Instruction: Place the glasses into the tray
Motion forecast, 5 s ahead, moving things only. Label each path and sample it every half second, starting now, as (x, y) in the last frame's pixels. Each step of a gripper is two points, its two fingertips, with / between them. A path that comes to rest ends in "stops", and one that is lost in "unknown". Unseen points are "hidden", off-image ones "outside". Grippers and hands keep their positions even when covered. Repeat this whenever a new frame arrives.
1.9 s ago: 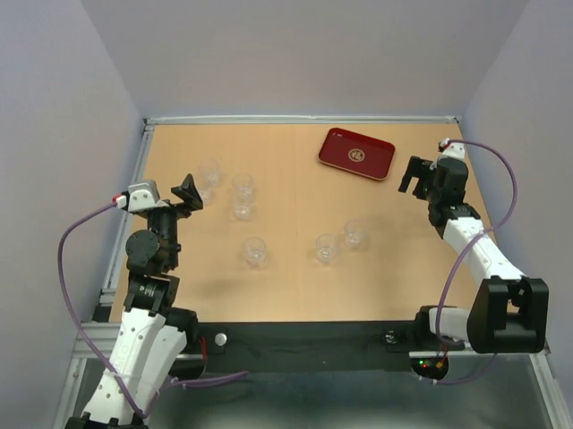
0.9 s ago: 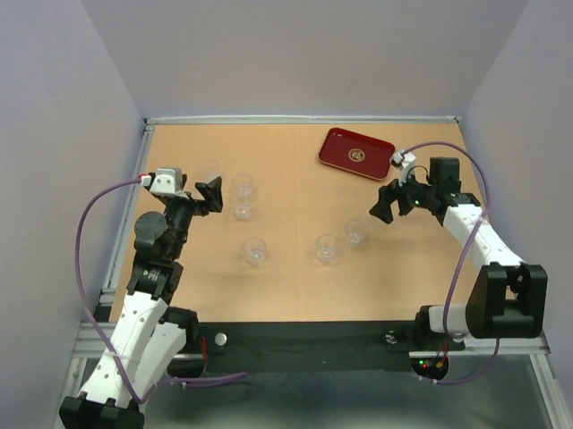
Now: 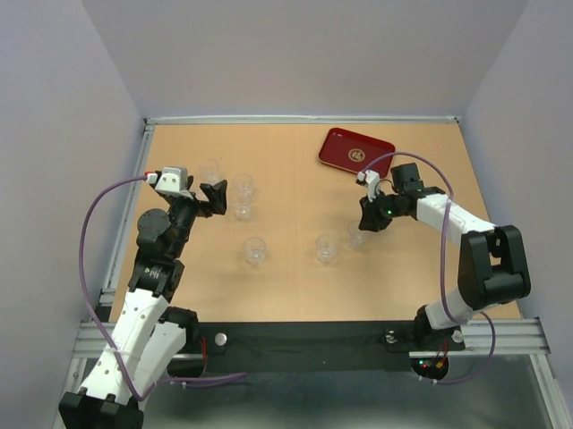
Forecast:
clear glass: (357, 234) (363, 208) (353, 158) (344, 144) (339, 136) stops
clear glass: (327, 248) (327, 248) (327, 248) (327, 248) (327, 248) (327, 248) (327, 248) (327, 248) (327, 248) (328, 245) (331, 188)
robot's left gripper: (193, 176)/(224, 180) (194, 176)/(225, 180) (194, 176)/(226, 180) (195, 176)/(227, 181) (196, 177)/(227, 181) (200, 177)/(231, 183) (232, 181)/(256, 193) (286, 216)/(305, 229) (310, 232)/(326, 239) (320, 238)/(320, 238) (326, 176)/(326, 176)
robot's right gripper: (358, 228)/(360, 226) (366, 200)/(366, 200) (360, 153)/(360, 153) (351, 133)/(351, 133) (350, 129)/(351, 129) (344, 127)/(356, 126) (352, 135)/(364, 129) (362, 204)/(374, 196) (372, 200)/(384, 193) stops

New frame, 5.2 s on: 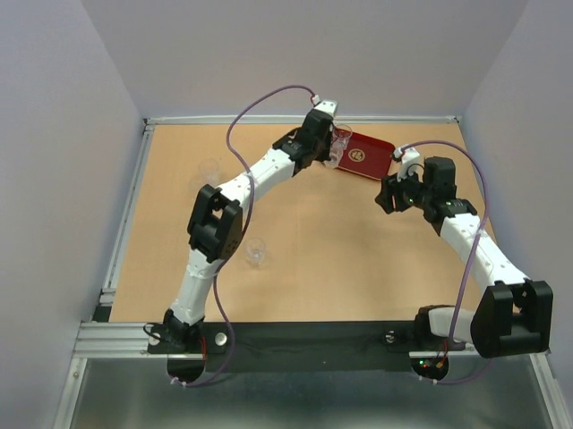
clear glass: (254, 251) (254, 251) (254, 251) (254, 251) (254, 251) (254, 251) (254, 251) (254, 251) (256, 251) (267, 245) (295, 214)
robot's left gripper: (325, 150)/(325, 150) (325, 145)/(325, 145) (328, 142)/(328, 142) (325, 141)/(329, 142) (325, 137)/(332, 138) (311, 125)/(322, 126) (238, 141)/(269, 144) (183, 191)/(218, 191) (176, 191)/(211, 189) stops
robot's right gripper: (376, 199)/(389, 192) (377, 198)/(390, 192) (378, 198)/(391, 191) (378, 198)/(392, 191) (379, 198)/(393, 191) (372, 203)/(387, 193) (340, 223)/(347, 209) (269, 242)/(279, 226) (259, 243)/(267, 233) (268, 238)/(268, 238) (298, 201)/(298, 201)

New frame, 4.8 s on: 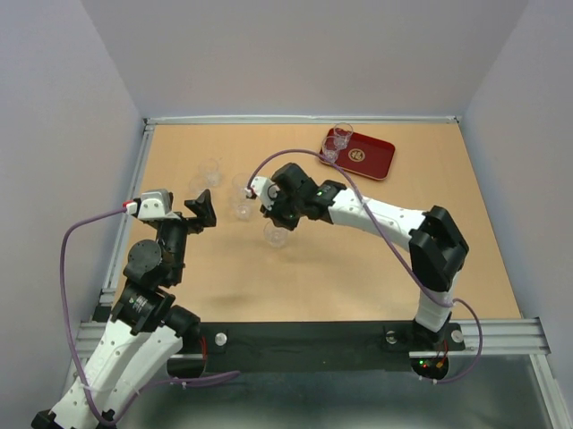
clear glass: (276, 234) (324, 185) (346, 154) (357, 142) (359, 137) (359, 138) (360, 138) (360, 138) hidden (360, 138) (360, 138)
robot's right gripper: (279, 221)/(279, 221) (327, 178)/(327, 178) (357, 144)/(357, 144) (368, 138)/(369, 138) (373, 132)/(373, 132) (369, 134)/(372, 134) (365, 128)/(375, 128) (351, 124)/(361, 121) (287, 162)/(295, 158) (257, 170)/(268, 165) (249, 177)/(260, 173)

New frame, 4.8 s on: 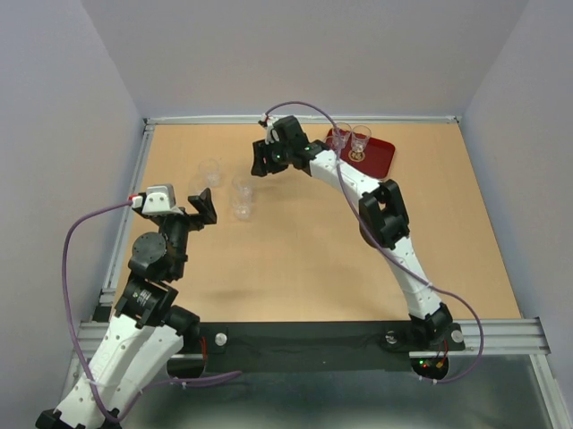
clear glass: (243, 187) (246, 187) (255, 183) (281, 172) (340, 158) (379, 151) (377, 149) (378, 143) stops
robot's left gripper: (173, 191)/(208, 188) (173, 191)/(208, 188) (173, 190)/(208, 188) (172, 191)/(207, 188) (172, 190)/(208, 188) (174, 190)/(209, 188) (175, 190)/(210, 188) (176, 190)/(210, 188) (176, 190)/(211, 188) (198, 192)/(228, 190) (221, 205)/(240, 198)
robot's right gripper: (252, 174)/(263, 170) (249, 180)/(257, 177) (256, 177)/(256, 177) (284, 162)/(284, 162) (360, 156)/(360, 156) (390, 147)/(390, 147) (390, 143)/(390, 143) (388, 134)/(394, 135) (388, 131)/(400, 132) (372, 154)/(383, 150) (370, 189)/(380, 184)

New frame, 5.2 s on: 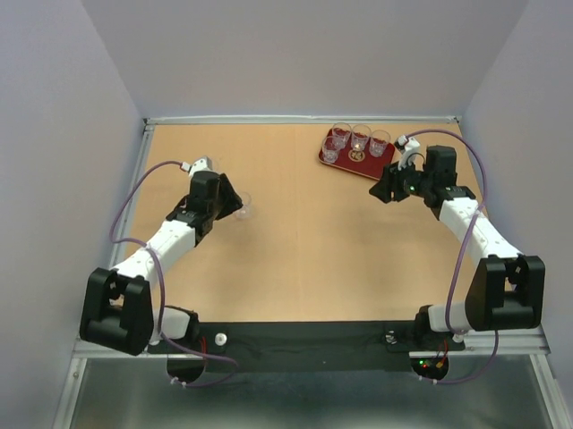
clear glass: (242, 206) (242, 206) (243, 201) (305, 178) (345, 162) (356, 150) (354, 147) (352, 148) stops
robot's left gripper: (224, 206)/(239, 199) (224, 209)/(233, 203) (232, 201)/(232, 201) (296, 172)/(296, 172) (340, 155)/(340, 155) (349, 144)/(349, 144) (347, 138)/(347, 138) (345, 142)/(345, 142) (344, 139)/(347, 140) (344, 139)/(349, 140) (343, 136)/(352, 139)
robot's right gripper: (369, 190)/(379, 185) (370, 190)/(380, 185) (373, 188)/(384, 183) (395, 180)/(409, 177) stops

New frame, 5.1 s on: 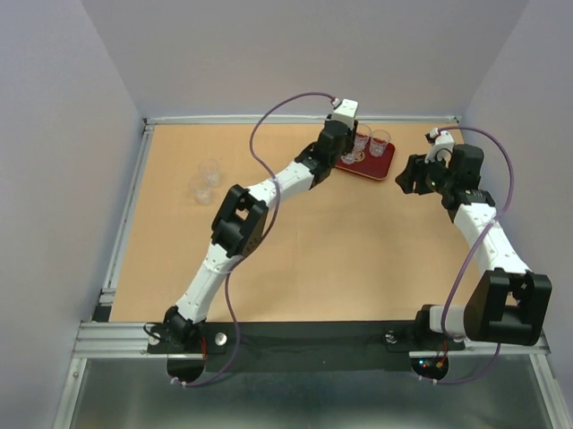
clear glass: (201, 190) (201, 190) (201, 190) (201, 190) (204, 185) (252, 198) hidden hidden (334, 204) (341, 200) (350, 193)
robot's left gripper: (340, 130)/(351, 133) (267, 123)/(286, 121) (188, 174)/(203, 158) (185, 203)/(193, 190) (194, 193)/(195, 193) (241, 201)/(241, 201) (305, 208)/(305, 208) (323, 205)/(323, 205) (326, 206)/(327, 206) (326, 207)/(338, 205) (315, 201)/(335, 202)
robot's right gripper: (396, 178)/(411, 176) (392, 181)/(405, 178) (392, 182)/(405, 178) (392, 182)/(405, 178) (391, 182)/(405, 178) (378, 193)/(388, 187) (338, 198)/(349, 186) (327, 211)/(343, 198) (341, 201)/(344, 199) (347, 197)/(347, 197) (365, 186)/(365, 186)

